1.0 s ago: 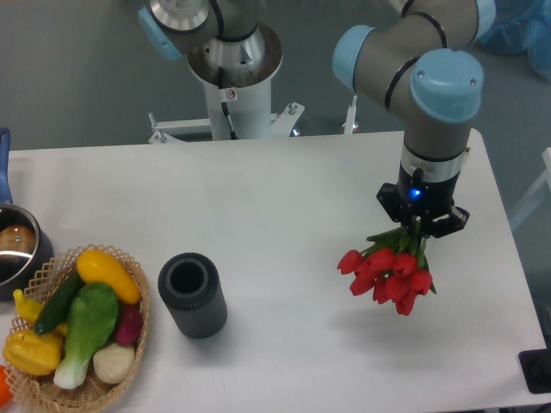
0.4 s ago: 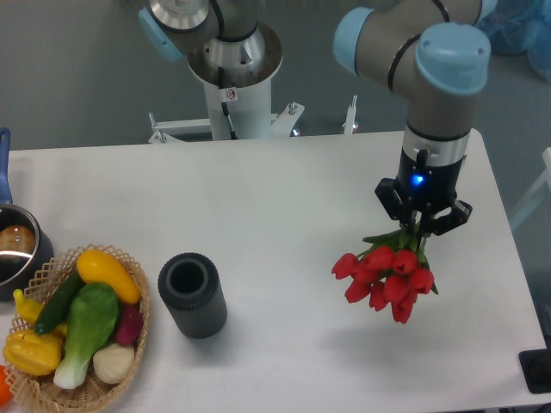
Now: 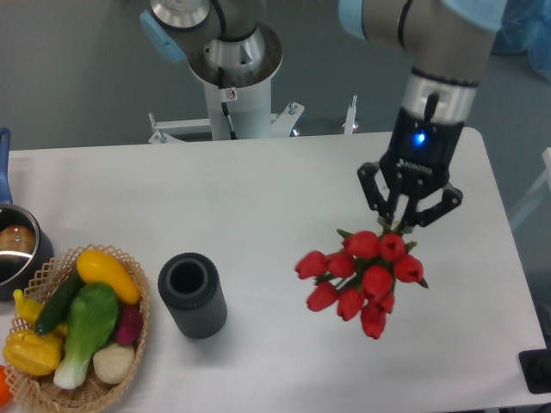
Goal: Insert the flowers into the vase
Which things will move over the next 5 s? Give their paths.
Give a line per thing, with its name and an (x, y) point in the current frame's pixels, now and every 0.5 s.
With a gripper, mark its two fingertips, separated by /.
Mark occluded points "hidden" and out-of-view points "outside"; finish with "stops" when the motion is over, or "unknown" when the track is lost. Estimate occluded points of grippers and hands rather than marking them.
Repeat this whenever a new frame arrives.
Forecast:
bouquet of red tulips: (362, 275) (293, 230) (229, 190) (197, 171) (186, 194) (183, 209) (177, 222) (170, 242) (164, 259) (167, 276) (180, 263)
gripper: (391, 244)/(391, 244) (318, 217)/(318, 217) (263, 196)/(263, 196) (223, 189)/(223, 189) (206, 221)/(206, 221) (208, 232)/(208, 232) (200, 242)/(200, 242) (193, 259)/(193, 259) (191, 270)/(189, 265) (204, 284)/(182, 248) (231, 289)/(197, 239)

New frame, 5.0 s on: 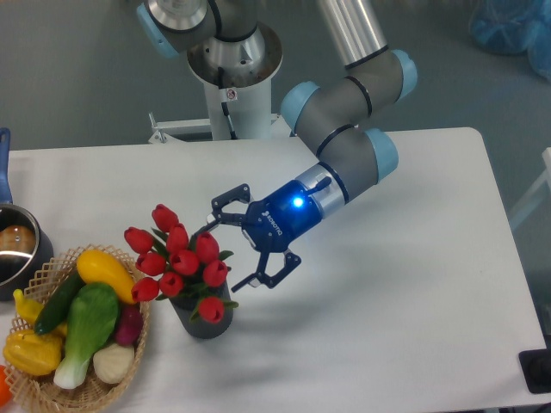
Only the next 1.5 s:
gripper: (231, 289)/(197, 239) (266, 281)/(227, 235) (313, 280)/(269, 240) (378, 267)/(330, 239)

